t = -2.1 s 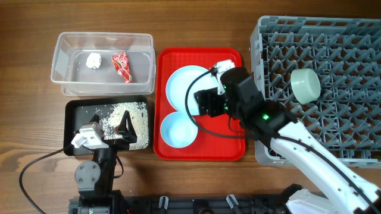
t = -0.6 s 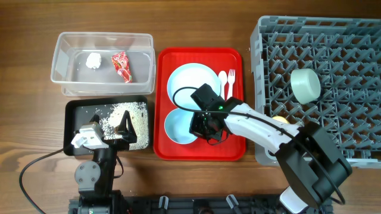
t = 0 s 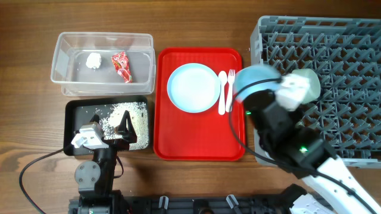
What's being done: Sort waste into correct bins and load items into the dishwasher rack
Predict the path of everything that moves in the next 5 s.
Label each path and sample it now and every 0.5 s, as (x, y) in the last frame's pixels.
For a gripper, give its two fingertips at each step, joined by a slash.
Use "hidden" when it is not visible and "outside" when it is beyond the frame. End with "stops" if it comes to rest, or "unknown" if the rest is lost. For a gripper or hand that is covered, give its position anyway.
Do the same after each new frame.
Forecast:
light blue bowl: (258, 83) (346, 61) (366, 70) (343, 75) (329, 80) (323, 83) stops
light blue plate: (193, 88) (193, 88) (193, 88) (193, 88) (193, 88) (193, 88) (193, 88) (192, 89) (187, 92) (182, 96) (218, 77)
robot's right gripper: (287, 87)/(288, 87) outside (378, 74)/(378, 74) (357, 75)/(357, 75) (320, 68)/(345, 65) (274, 66)/(310, 63) (200, 94)/(229, 85) (192, 101)/(211, 106) (193, 103)/(209, 114) (201, 112)/(201, 112) (219, 93)/(219, 93)

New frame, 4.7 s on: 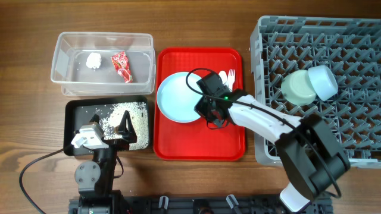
light blue plate: (183, 97) (236, 67) (281, 42) (297, 40) (301, 40) (295, 42) stops
robot's right gripper: (203, 112)/(204, 113) (242, 83)/(242, 84) (328, 52)/(328, 52) (323, 43)/(323, 43) (309, 41)/(336, 41) (284, 46)/(319, 41) (206, 91)/(228, 88) (210, 94)/(228, 93) (211, 91)/(226, 89) (218, 94)/(219, 94) (232, 72)/(232, 72)

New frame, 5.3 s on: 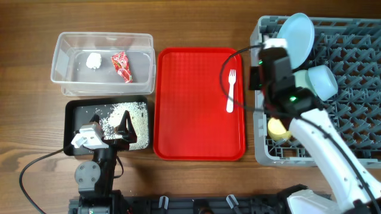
white plastic fork: (231, 90) (231, 90) (231, 90) (231, 90) (231, 87) (231, 81) (241, 80) (253, 81) (266, 82) stops
robot's right gripper: (266, 66)/(266, 66) (260, 74)/(279, 73) (220, 86)/(237, 82) (217, 91)/(235, 89) (225, 93)/(227, 92) (224, 83)/(227, 83) (278, 60)/(281, 61) (259, 69)/(285, 69) (232, 78)/(265, 66) (236, 84)/(267, 83) (270, 78)/(306, 74)

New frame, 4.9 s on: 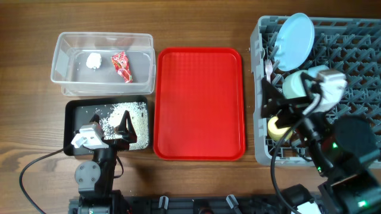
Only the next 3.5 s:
robot's right gripper: (264, 79)/(301, 74) (264, 108)/(293, 105) (262, 110)/(288, 108) stops

